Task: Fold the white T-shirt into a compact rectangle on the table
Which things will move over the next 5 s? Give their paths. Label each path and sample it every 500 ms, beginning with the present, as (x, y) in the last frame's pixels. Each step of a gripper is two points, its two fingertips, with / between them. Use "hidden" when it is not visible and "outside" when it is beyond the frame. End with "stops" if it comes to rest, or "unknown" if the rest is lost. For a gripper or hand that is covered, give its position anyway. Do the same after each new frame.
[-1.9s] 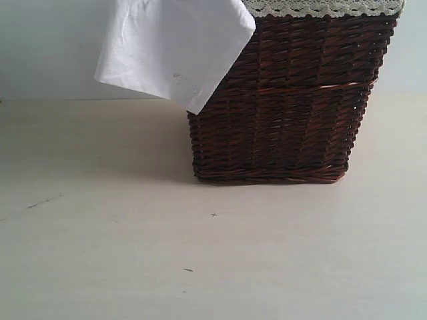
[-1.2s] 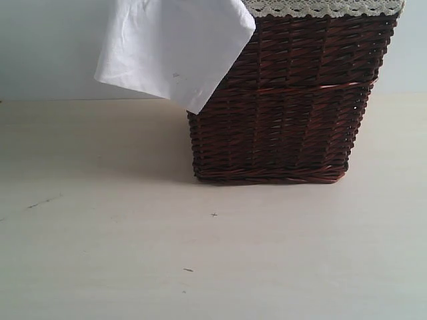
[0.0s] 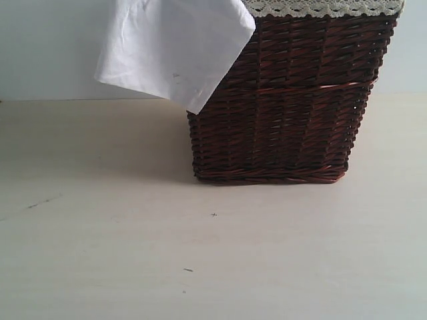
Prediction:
white T-shirt with red lettering: (172, 45) (172, 45) (172, 45) (172, 45) (173, 42) hidden hidden (40, 72) (61, 46) (37, 11) hidden
brown wicker basket: (278, 88) (278, 88) (278, 88) (278, 88) (278, 88) (278, 88) (271, 89) (265, 89) stops
robot's left gripper: outside outside (40, 44)/(74, 49) (88, 43)/(124, 64) (112, 17)/(113, 18) outside stops

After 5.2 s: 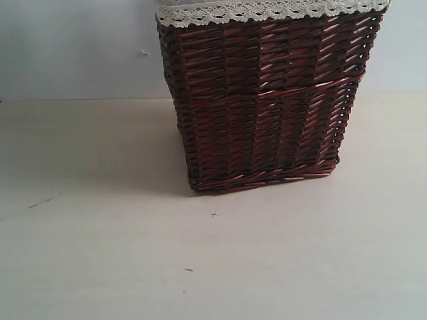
white T-shirt with red lettering: hidden (93, 153) (46, 240) (45, 253) (58, 242) (60, 240) (60, 240) (60, 240) (60, 240) (58, 237) (49, 235)
robot's left gripper: outside outside outside outside outside (27, 123)/(53, 121) outside (7, 195)/(39, 198) (17, 211)/(47, 215) (5, 218)/(8, 218) outside

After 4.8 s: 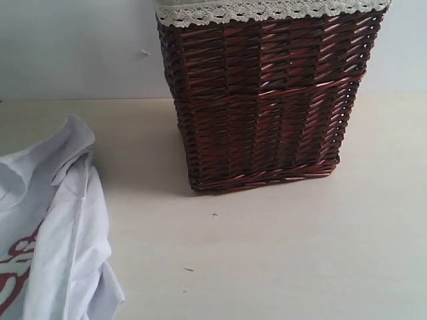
white T-shirt with red lettering: (55, 233) (41, 237) (41, 237) (41, 237) (41, 237) (41, 236) (40, 229) (42, 224) (44, 220) stops
robot's left gripper: outside outside outside outside/(25, 156) (12, 148)/(42, 145) (33, 140)/(38, 140) (32, 81)/(33, 81) (1, 73)/(29, 63) (41, 110)/(58, 109) (64, 183)/(74, 195) (94, 262)/(69, 308)

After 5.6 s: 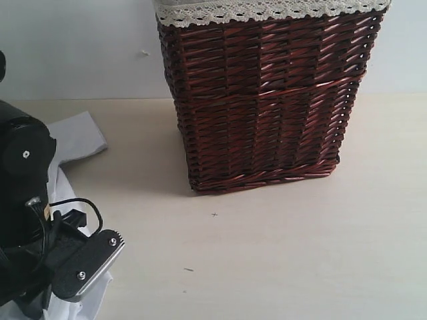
white T-shirt with red lettering: (44, 219) (84, 210) (97, 213) (101, 228) (101, 231) (100, 227) (92, 216) (90, 221) (97, 223) stops
robot's left gripper: (60, 313)/(58, 315) (202, 151)/(202, 153) (200, 90)/(209, 132) (169, 49)/(193, 96) (107, 253)/(116, 295) (138, 253)/(143, 280) (181, 171)/(182, 173) (153, 167)/(175, 195) (140, 120)/(167, 149) (102, 55)/(103, 56) outside

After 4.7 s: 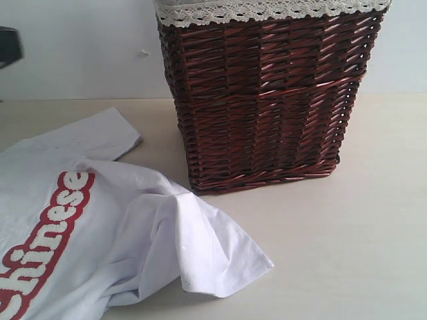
robot's right gripper: outside outside outside outside outside outside outside outside outside (339, 178)/(353, 165) (183, 267)/(215, 228)

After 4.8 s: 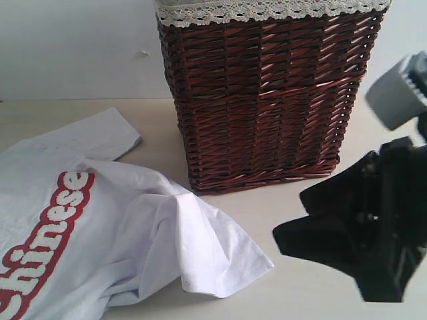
white T-shirt with red lettering: (97, 223) (97, 223) (98, 223) (110, 223) (130, 223) (140, 226) (137, 232) stops
robot's right gripper: (278, 238)/(303, 201) (183, 249)/(189, 243) (257, 250)/(279, 225) (241, 253)/(253, 242) (297, 199)/(298, 198) (301, 112)/(308, 104) (238, 182)/(260, 159) (250, 319)/(251, 265) (269, 254)/(269, 253) (240, 229)/(241, 225) outside/(157, 288)

